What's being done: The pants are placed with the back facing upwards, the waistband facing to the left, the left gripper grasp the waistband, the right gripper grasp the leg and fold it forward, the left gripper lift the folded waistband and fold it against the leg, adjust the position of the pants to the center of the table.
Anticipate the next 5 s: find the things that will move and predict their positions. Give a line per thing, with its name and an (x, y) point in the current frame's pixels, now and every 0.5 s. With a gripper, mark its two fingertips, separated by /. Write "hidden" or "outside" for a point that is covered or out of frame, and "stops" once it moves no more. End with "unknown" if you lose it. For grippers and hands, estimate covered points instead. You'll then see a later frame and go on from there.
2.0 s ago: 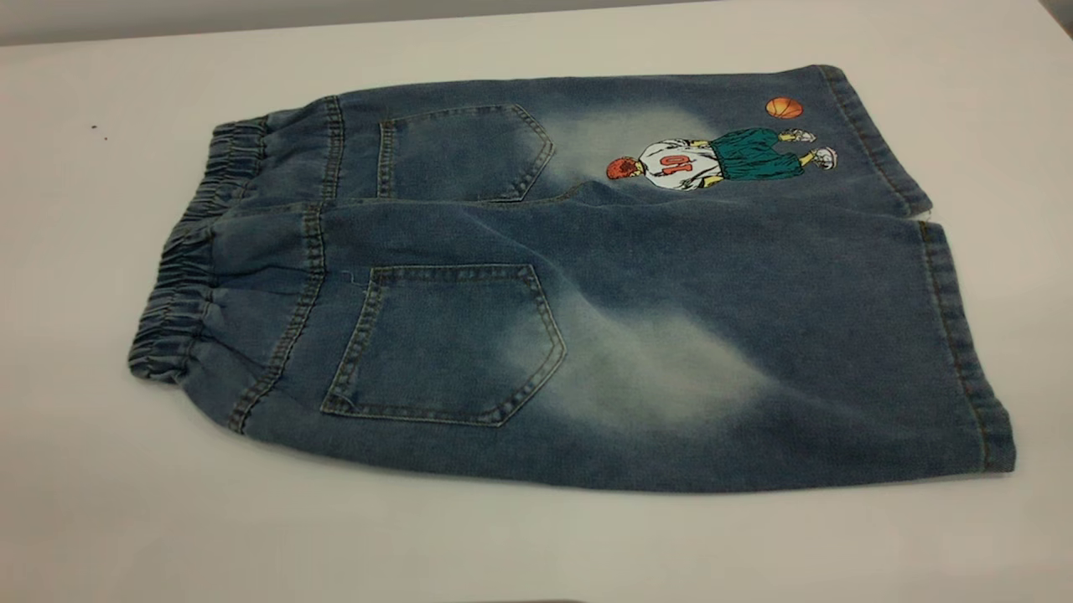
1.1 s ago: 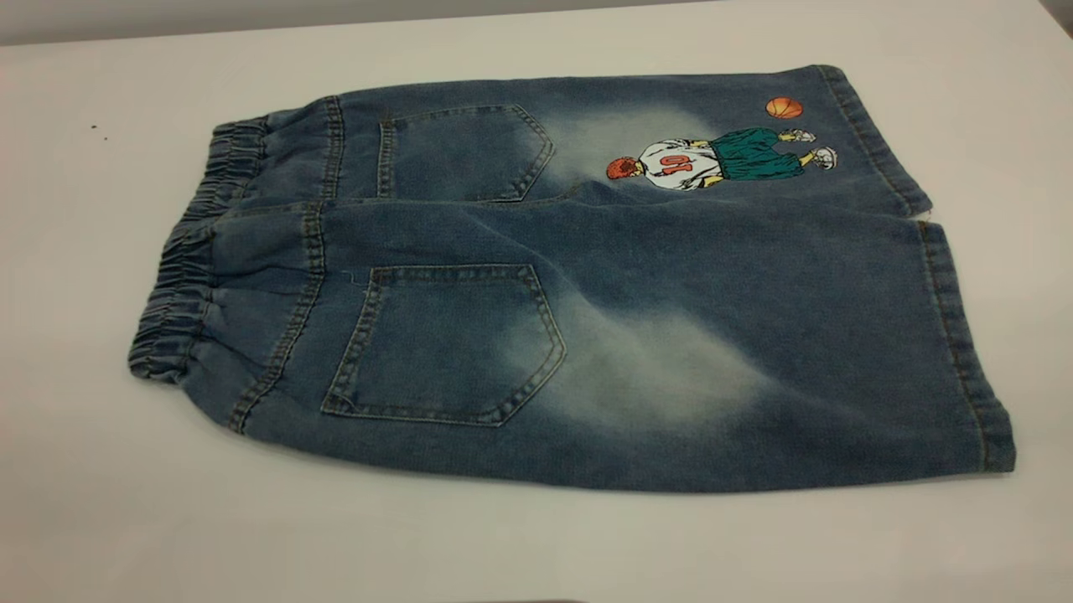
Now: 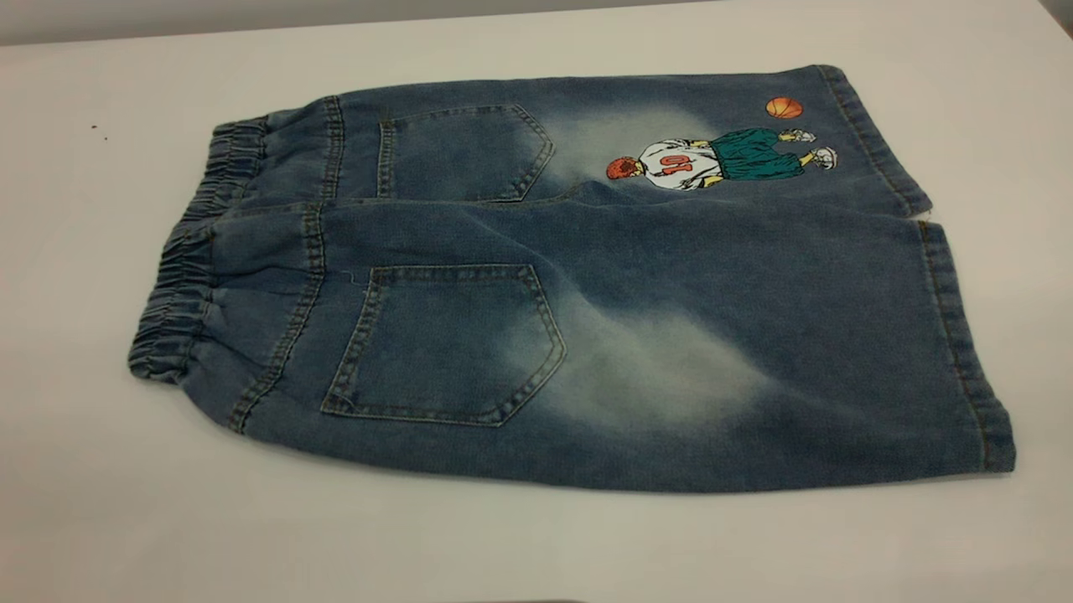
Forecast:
left gripper: outside outside outside outside (137, 332)/(36, 352) (189, 358)/(101, 376) (186, 340)/(163, 347) (197, 314)/(179, 321) stops
right gripper: outside outside outside outside outside outside outside outside (919, 459)/(956, 499) (910, 454)/(938, 511) (901, 450)/(920, 522)

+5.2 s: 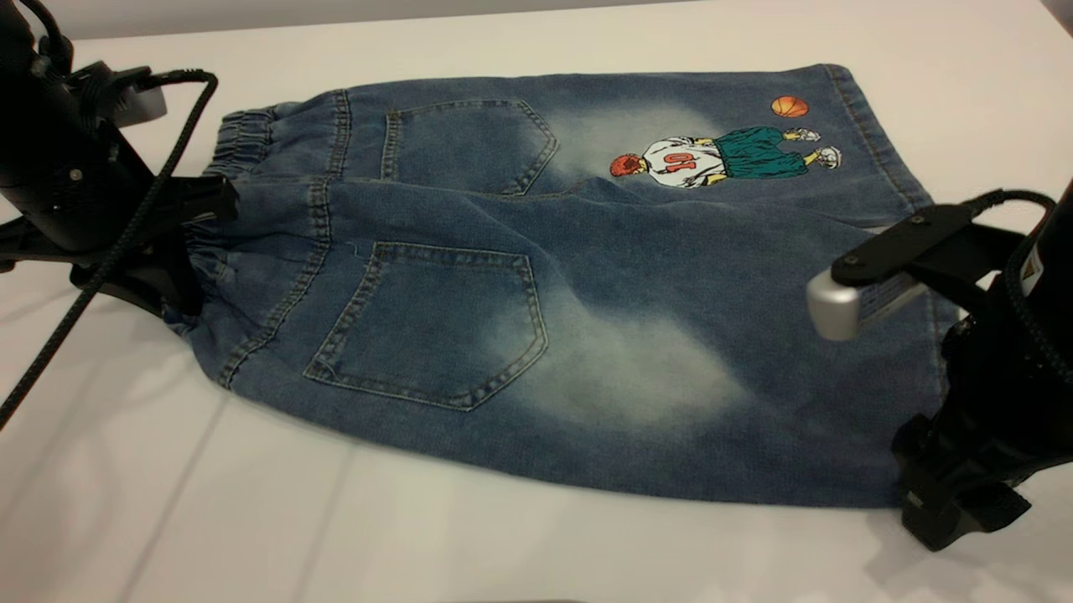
blue denim pants: (597, 281) (592, 278) (591, 210) (588, 150) (576, 136) (568, 128) (573, 117) (576, 132) stops
left gripper: (198, 313)/(179, 320) (195, 315)/(176, 321) (215, 181)/(197, 188) (246, 57)/(230, 66) (310, 13)/(295, 22) (314, 33)/(301, 44) (298, 58)/(282, 71) (300, 31)/(263, 65) outside (220, 57)/(158, 79) (257, 105)/(199, 126)
right gripper: (897, 447)/(912, 528) (900, 457)/(916, 477) (922, 238)/(938, 255) (927, 52)/(942, 65) (867, 35)/(882, 45) (862, 37)/(876, 45) (873, 11)/(895, 19) (848, 27)/(937, 22) (744, 60)/(842, 31) (602, 50)/(703, 23) (536, 44)/(636, 18)

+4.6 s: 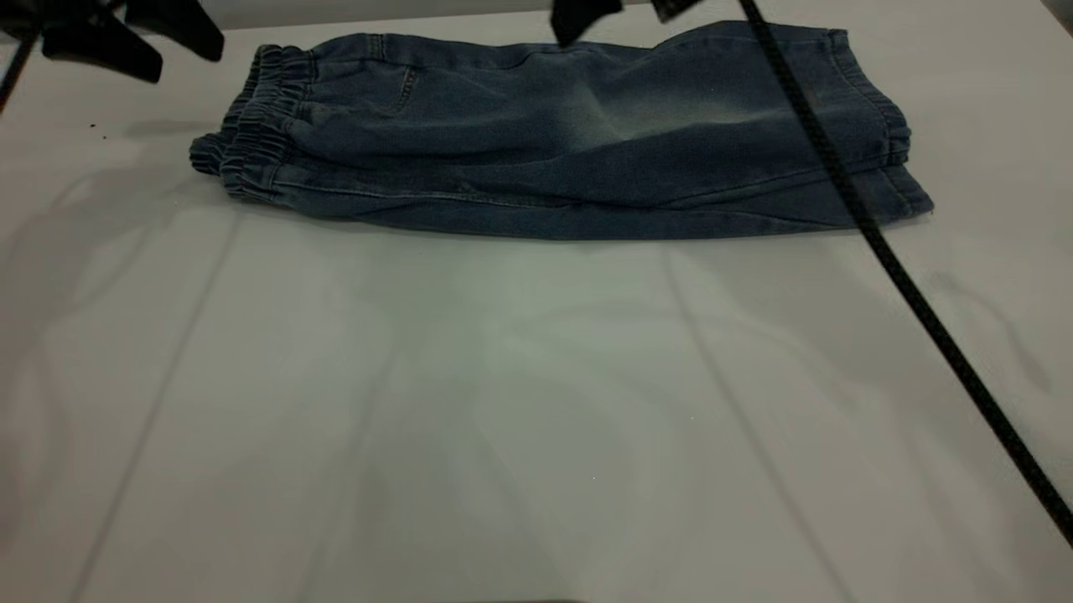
blue denim pants: (577, 136) (577, 136) (583, 133) (589, 131) (555, 131) (513, 131) (506, 134) (500, 137) (493, 141) (551, 160) (581, 177)
left gripper: (220, 57)/(158, 79) (270, 118)/(214, 140) (278, 65)/(241, 81) (287, 11)/(268, 22) outside outside outside outside outside (667, 17)/(654, 25) (723, 7)/(691, 17)
right gripper: (560, 44)/(664, 18) (528, 46)/(626, 22) (527, 101)/(589, 106) (525, 156)/(552, 191) (541, 142)/(589, 139) (560, 111)/(642, 57) outside outside outside outside outside

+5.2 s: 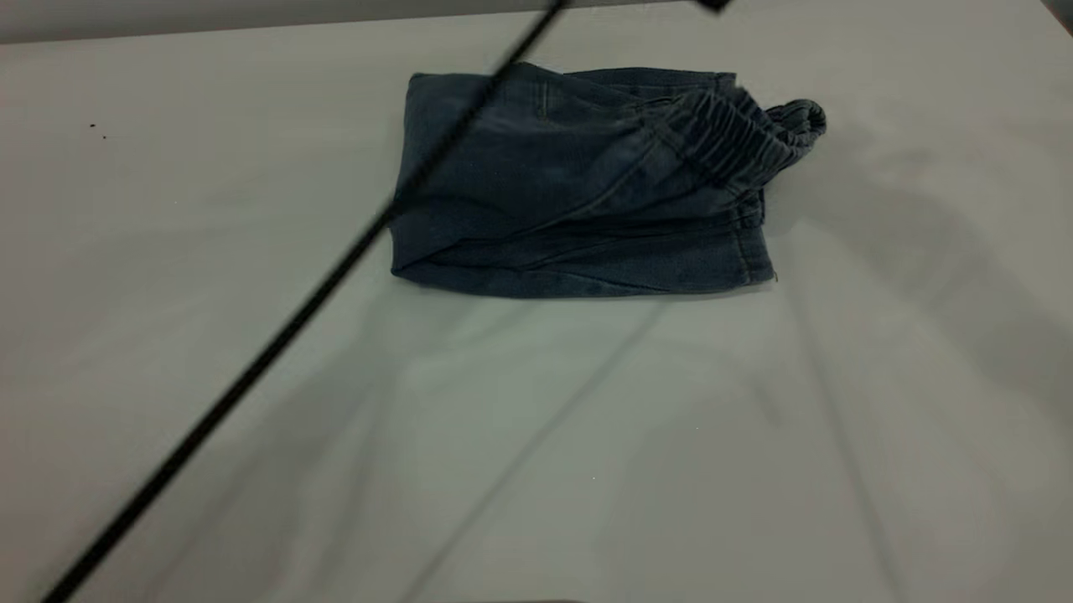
blue denim pants: (587, 181) (588, 180) (609, 162) (597, 169) (548, 204) (535, 213) stops
left gripper: (763, 0)/(718, 12) (584, 116)/(564, 131) (649, 159)/(630, 171) (635, 193)/(616, 203) (552, 231)/(507, 209) outside outside outside outside outside outside

